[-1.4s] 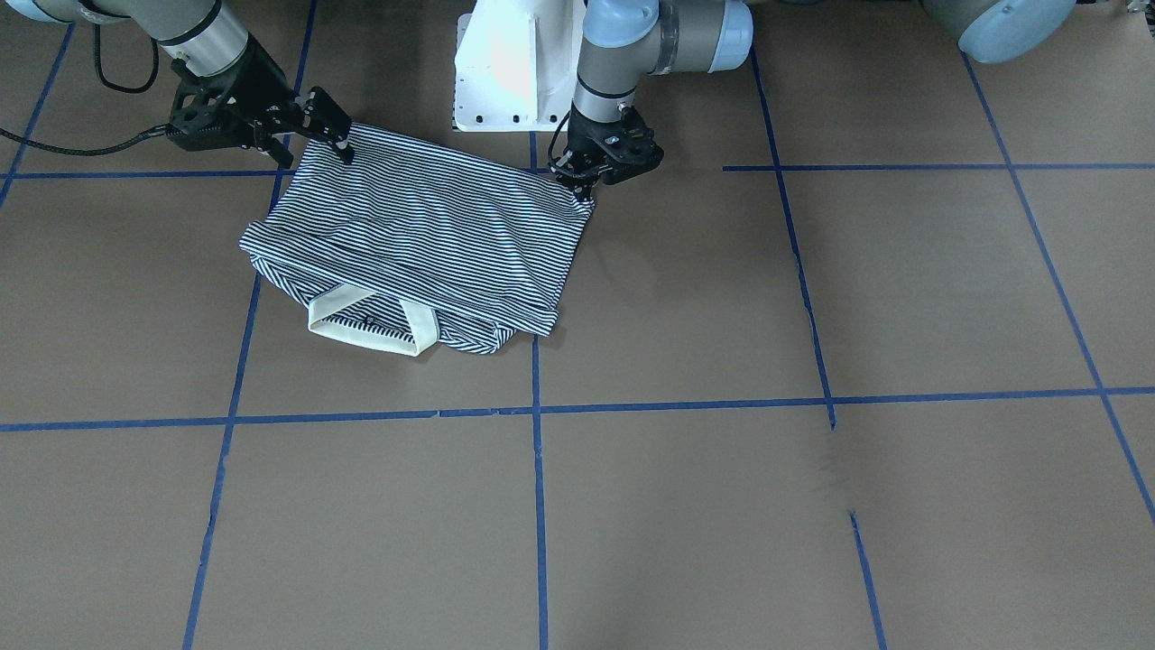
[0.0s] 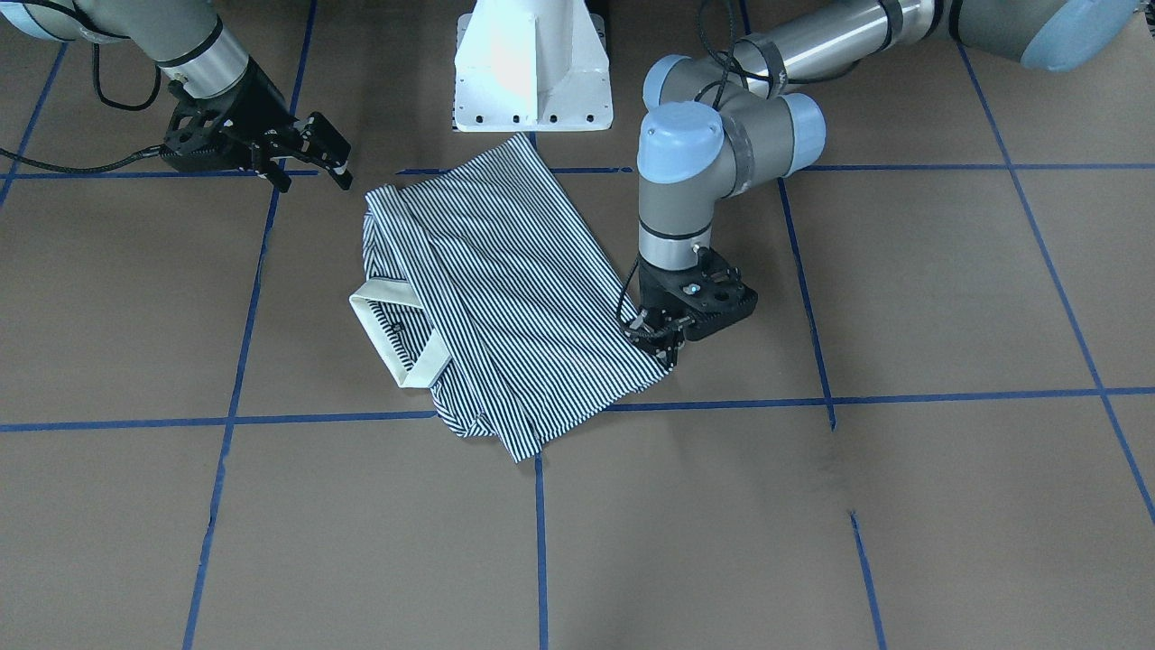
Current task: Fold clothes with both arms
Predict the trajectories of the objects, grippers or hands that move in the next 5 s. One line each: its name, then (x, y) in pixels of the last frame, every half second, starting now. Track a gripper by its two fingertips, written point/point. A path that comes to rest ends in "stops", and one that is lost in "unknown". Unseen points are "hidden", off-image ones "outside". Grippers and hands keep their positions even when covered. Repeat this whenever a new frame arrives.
striped shirt with white collar: (503, 302) (518, 324) (533, 346) (547, 367) stops
robot's left gripper: (665, 364)/(664, 364) (670, 452)/(669, 452) (660, 504)/(658, 504) (703, 513)/(654, 524) (734, 440)/(667, 447) (758, 352)/(685, 353) (765, 338)/(692, 338) (765, 337)/(692, 337) (763, 336)/(690, 335) (760, 334)/(688, 334) (748, 329)/(677, 329)
robot's right gripper: (348, 186)/(292, 189) (359, 191)/(302, 195) (360, 195)/(303, 199) (372, 217)/(314, 220) (413, 249)/(347, 251) (485, 266)/(418, 268) (510, 235)/(449, 235) (512, 229)/(453, 229) (505, 228)/(447, 228) (494, 231)/(436, 230) (432, 251)/(371, 250)

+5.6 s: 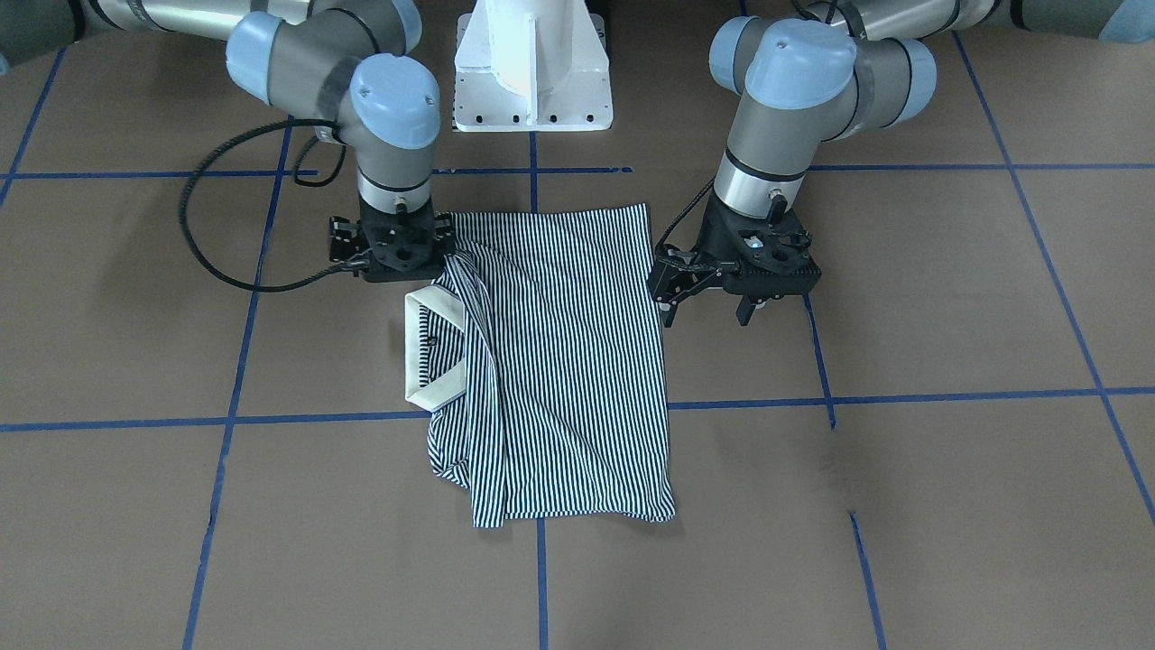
robot's right gripper: (428, 267)/(362, 271) (495, 263)/(435, 269) (484, 270)/(426, 276) (452, 294)/(391, 298) (335, 321)/(262, 329) (432, 371)/(360, 386) (505, 374)/(442, 392) (495, 367)/(434, 383) (479, 373)/(418, 389) (406, 409)/(336, 425) (311, 444)/(230, 467)

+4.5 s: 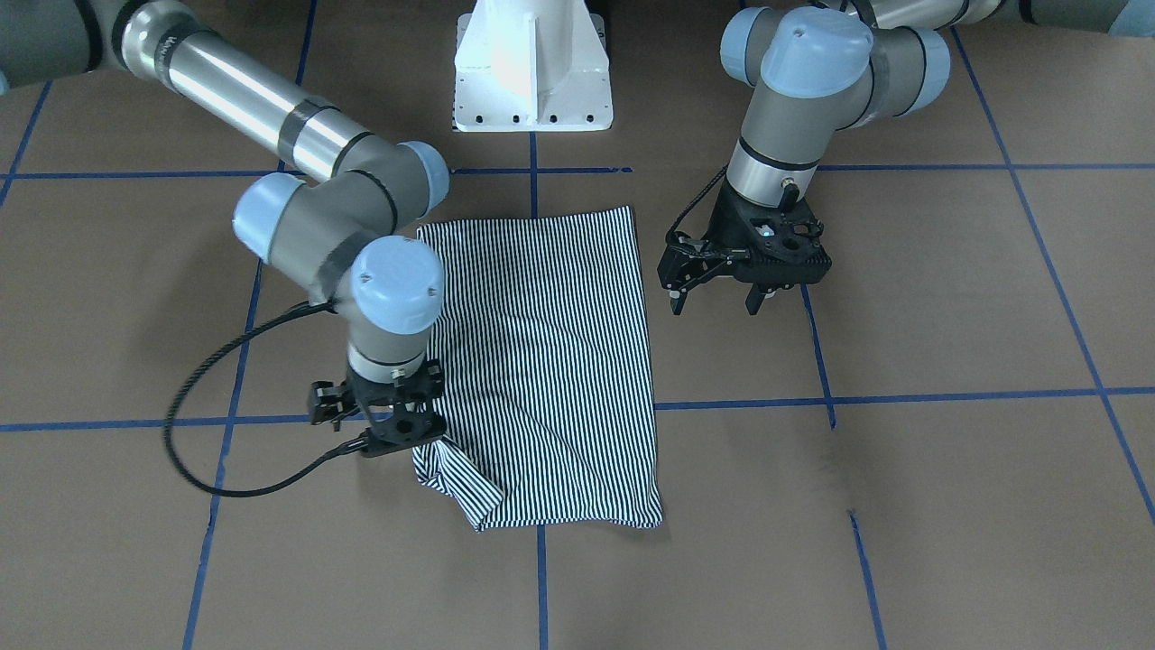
robot's left gripper: (746, 312)/(677, 311) (745, 312)/(676, 311) (756, 314)/(686, 313) (781, 322)/(709, 321) (782, 317)/(711, 316) (778, 311)/(707, 309) (773, 307)/(702, 305) (761, 297)/(694, 299) (752, 285)/(684, 288) (747, 275)/(679, 278) (745, 274)/(677, 276)
robot's right gripper: (410, 408)/(341, 423) (311, 444)/(230, 467) (430, 450)/(352, 470) (493, 473)/(423, 491) (501, 471)/(435, 489) (455, 509)/(384, 527) (360, 565)/(277, 593) (403, 510)/(321, 532) (449, 475)/(376, 492) (437, 480)/(365, 499) (392, 488)/(317, 510)

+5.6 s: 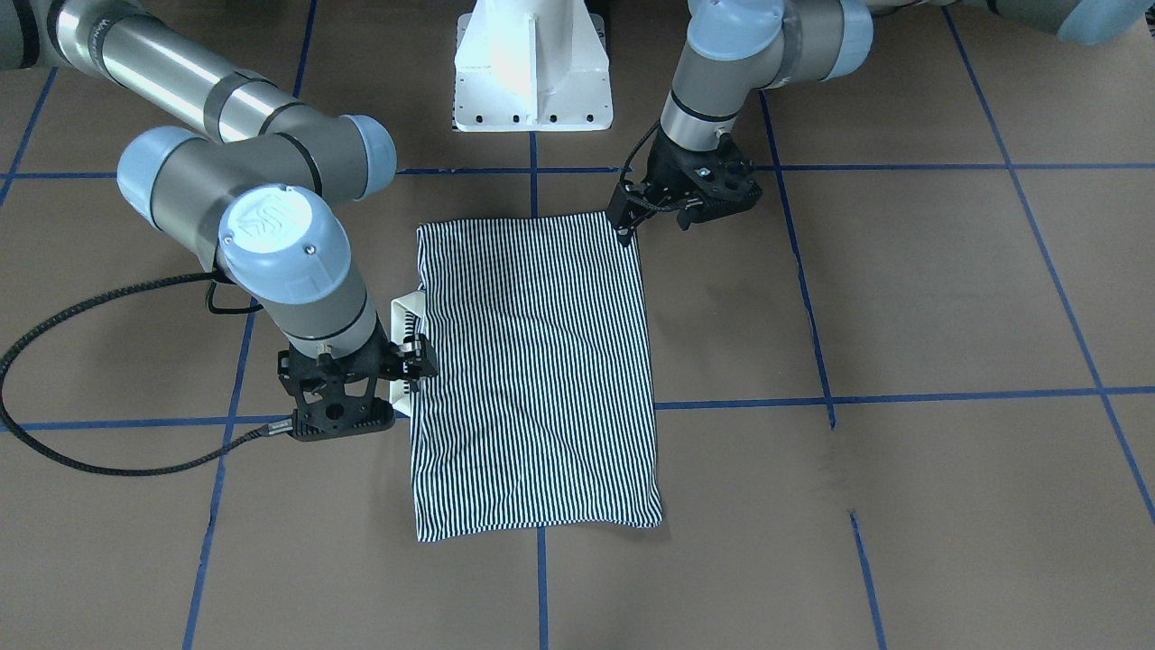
robot's left gripper: (679, 229)/(624, 244) (651, 208)/(606, 230) (645, 210)/(604, 234) (640, 212)/(603, 233) (624, 219)/(611, 227) (615, 218)/(613, 219) stops
robot's right gripper: (414, 386)/(337, 398) (404, 302)/(332, 305) (407, 292)/(336, 294) (407, 292)/(336, 294) (409, 292)/(338, 293) (414, 289)/(343, 288) (459, 259)/(397, 244) (497, 234)/(449, 206) (495, 235)/(451, 205) (487, 249)/(444, 217) (481, 258)/(439, 225)

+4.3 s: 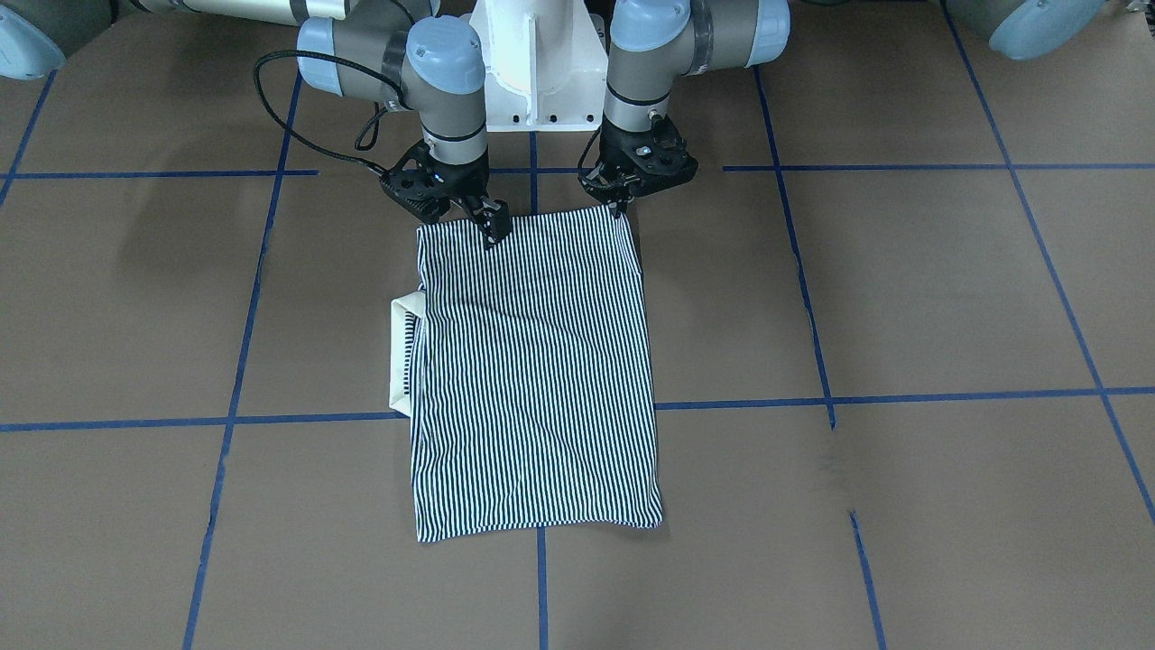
striped shirt with white collar: (531, 376) (531, 376) (531, 376) (530, 374) (530, 363) (537, 334) (544, 305) (550, 292) (553, 310) (556, 329) (557, 341)
robot's left gripper: (616, 215)/(615, 216) (617, 214)/(615, 215) (617, 214)/(615, 214) (617, 214)/(616, 215) (619, 215)/(617, 215) (614, 194)/(612, 195) (614, 128)/(613, 128) (620, 133)/(618, 134) (640, 200)/(638, 201) (647, 225)/(646, 226) (696, 323)/(683, 328)
robot's right gripper: (489, 245)/(446, 213) (482, 257)/(440, 224) (481, 256)/(441, 224) (477, 250)/(453, 231) (470, 240)/(467, 238) (477, 226)/(474, 224) (479, 180)/(475, 178) (481, 175)/(478, 173) (497, 228)/(493, 227) (499, 270)/(496, 268) (525, 384)/(520, 381)

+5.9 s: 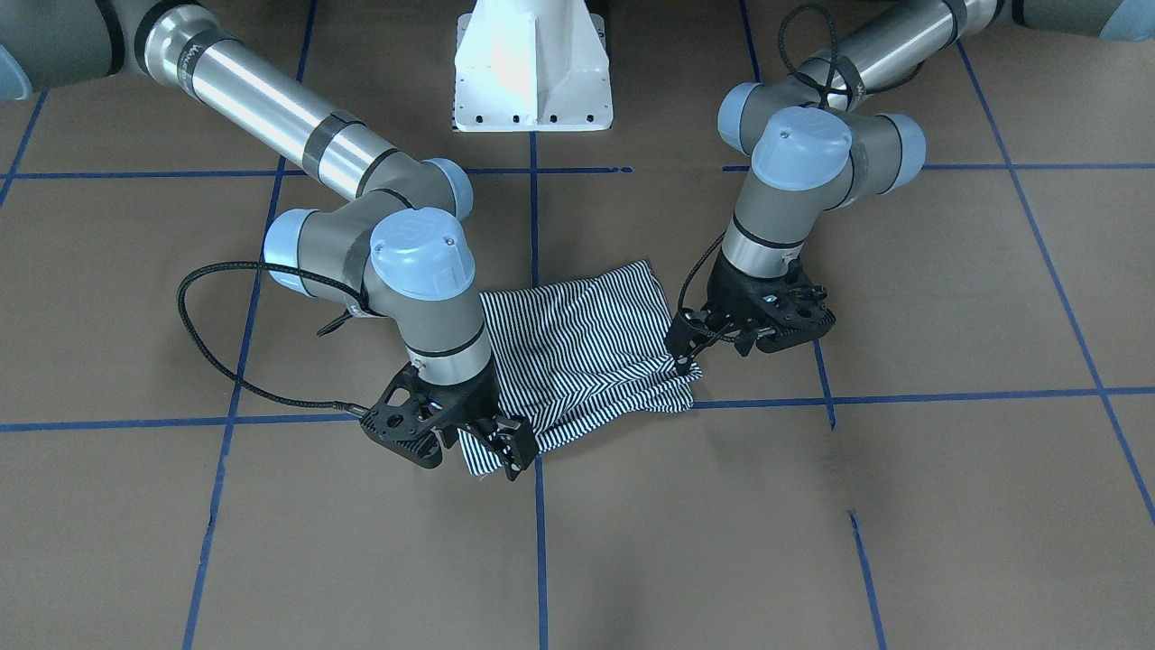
robot's left gripper: (736, 354)/(680, 371) (693, 339)/(639, 357) (669, 360)/(615, 376) (673, 411)/(618, 425) (749, 479)/(688, 492) (890, 526)/(817, 533) outside/(1124, 528) outside outside outside outside
robot's right gripper: (514, 474)/(455, 445) (451, 507)/(386, 480) (403, 526)/(335, 498) (383, 529)/(314, 502) (372, 532)/(303, 506) (256, 552)/(173, 541) outside outside outside stops

